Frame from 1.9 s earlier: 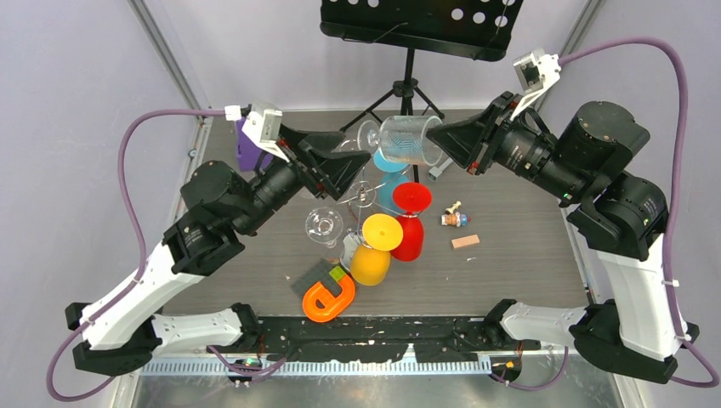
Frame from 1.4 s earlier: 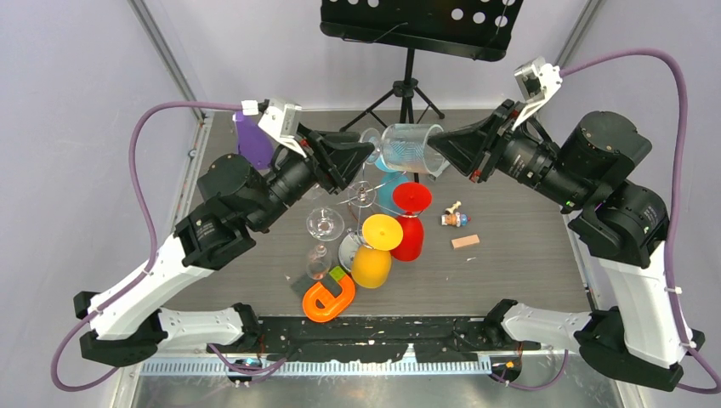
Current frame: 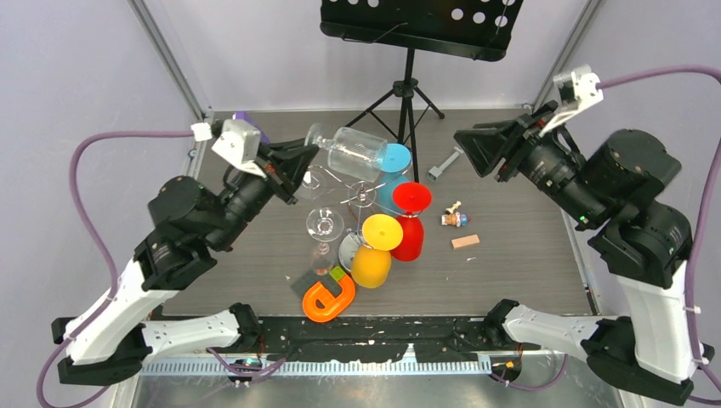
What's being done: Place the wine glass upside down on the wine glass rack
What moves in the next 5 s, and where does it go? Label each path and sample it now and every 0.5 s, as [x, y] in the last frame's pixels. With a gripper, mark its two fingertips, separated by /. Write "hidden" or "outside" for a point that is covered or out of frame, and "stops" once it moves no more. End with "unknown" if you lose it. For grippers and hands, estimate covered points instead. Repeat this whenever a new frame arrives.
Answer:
clear ribbed wine glass: [350, 151] [303, 147] [289, 153] [283, 161] [285, 165] [288, 166] stops
robot's left gripper: [314, 143]/[316, 144] [266, 142]/[268, 143] [256, 146]/[257, 147] [249, 152]/[250, 153] [252, 155]/[253, 156] [256, 157]/[257, 158] stops
robot's right gripper: [453, 132]/[470, 125] [374, 162]/[393, 158] [362, 169]/[389, 168] [351, 181]/[379, 179] [354, 180]/[369, 179] [351, 181]/[366, 177] [352, 180]/[365, 173] [351, 182]/[359, 173] [350, 185]/[355, 177] [350, 187]/[351, 181] [349, 191]/[349, 187]

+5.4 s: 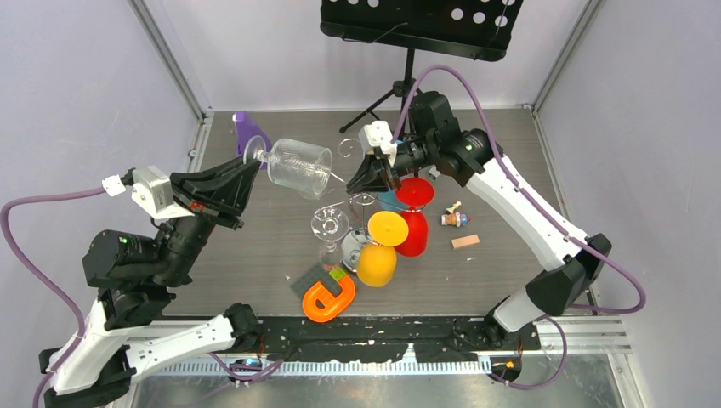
clear ribbed wine glass: [291, 166] [292, 166] [287, 167] [282, 168] [279, 169] [277, 171] [276, 176] [279, 180] stops
robot's left gripper: [259, 157]/[260, 158] [259, 157]/[261, 158] [255, 160]/[257, 161] [249, 161]/[251, 162] [248, 162]/[249, 163] [249, 163]/[251, 164] [240, 169]/[241, 170] [247, 172]/[248, 172] stops
robot's right gripper: [349, 191]/[348, 188] [351, 196]/[350, 194] [349, 195]/[346, 189] [346, 190]/[342, 176] [348, 191]/[342, 160] [348, 172]/[365, 141] [348, 152]/[385, 149] [351, 157]/[389, 156] [360, 161]/[387, 161] [359, 166]/[387, 166] [361, 169]/[377, 169]

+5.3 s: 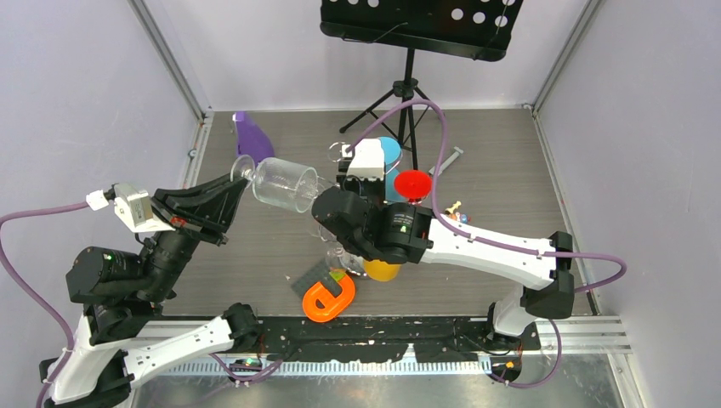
clear ribbed wine glass: [277, 184] [277, 184] [277, 185] [281, 186] [281, 188] [282, 193] [276, 200] [267, 226] [284, 224] [302, 213] [306, 200]
blue plastic wine glass: [385, 172] [384, 171] [379, 169] [365, 166] [352, 165] [341, 165] [336, 166] [332, 167] stops
red plastic wine glass: [411, 210] [410, 207] [408, 203] [403, 194] [397, 185] [389, 176] [384, 173] [381, 170] stops
yellow plastic wine glass: [388, 245] [388, 242] [391, 239] [397, 230] [402, 222] [403, 213] [402, 208] [403, 203] stops
clear champagne flute: [337, 241] [338, 243] [340, 247] [353, 248] [362, 246] [370, 246] [375, 239] stops
clear champagne flute: [312, 208] [312, 211] [313, 214] [315, 223] [317, 229] [321, 235] [324, 237] stops
robot's left gripper: [246, 175]/[247, 175] [246, 175]/[247, 176] [246, 177]/[247, 178] [253, 178]/[254, 179] [247, 182]/[248, 182] [251, 184]/[253, 185] [246, 190]/[247, 191] [235, 214]/[236, 215] [274, 222]/[274, 223] [302, 214]/[302, 215] [306, 204]/[306, 205]
robot's right gripper: [360, 169]/[374, 169] [356, 168]/[371, 168] [353, 169]/[367, 167] [349, 171]/[362, 166] [344, 173]/[356, 165] [340, 175]/[350, 165] [339, 177]/[347, 166] stops

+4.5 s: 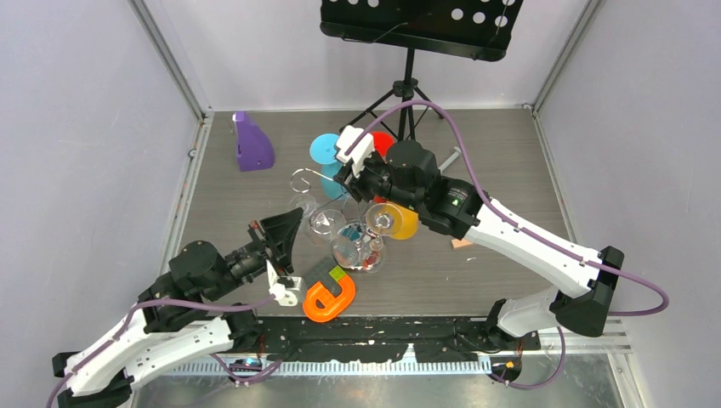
clear ribbed wine glass: [304, 212] [306, 199] [309, 190] [312, 184] [310, 181] [310, 179] [310, 178] [310, 178] [307, 180] [302, 185] [295, 193]
robot's left gripper: [304, 213]/[304, 214] [305, 203]/[305, 204] [312, 193]/[312, 194] [311, 179]/[311, 180] [307, 175]/[307, 176] [305, 174]/[305, 175] [306, 173]/[306, 174] [305, 170]/[305, 170] [301, 171]/[300, 172] [289, 171]/[289, 172] [284, 180]/[284, 180]

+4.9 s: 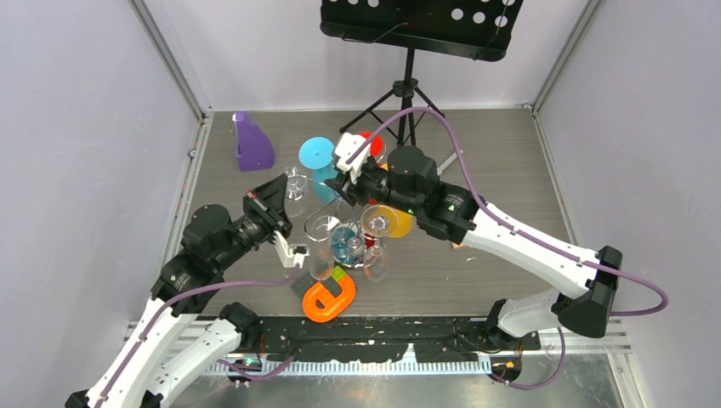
red plastic wine glass: [371, 167] [365, 164] [358, 161] stops
yellow plastic wine glass: [397, 201] [392, 194] [388, 187] stops
clear champagne flute: [377, 240] [378, 233] [378, 226] stops
robot's left gripper: [285, 179]/[285, 180] [283, 182]/[283, 183] [279, 186]/[279, 187] [280, 195]/[280, 195] [284, 197]/[285, 199] [291, 203]/[291, 208] [285, 199]/[291, 227] [263, 210]/[288, 242] [241, 218]/[278, 240] [240, 231]/[276, 244] [240, 239]/[275, 248]
robot's right gripper: [328, 183]/[334, 171] [322, 176]/[328, 166] [326, 172]/[332, 165] [326, 171]/[332, 164] [326, 171]/[332, 164] [326, 171]/[332, 164] [326, 171]/[332, 164] [326, 170]/[332, 164] [326, 174]/[337, 161] [315, 178]/[328, 162] [308, 166]/[327, 145]

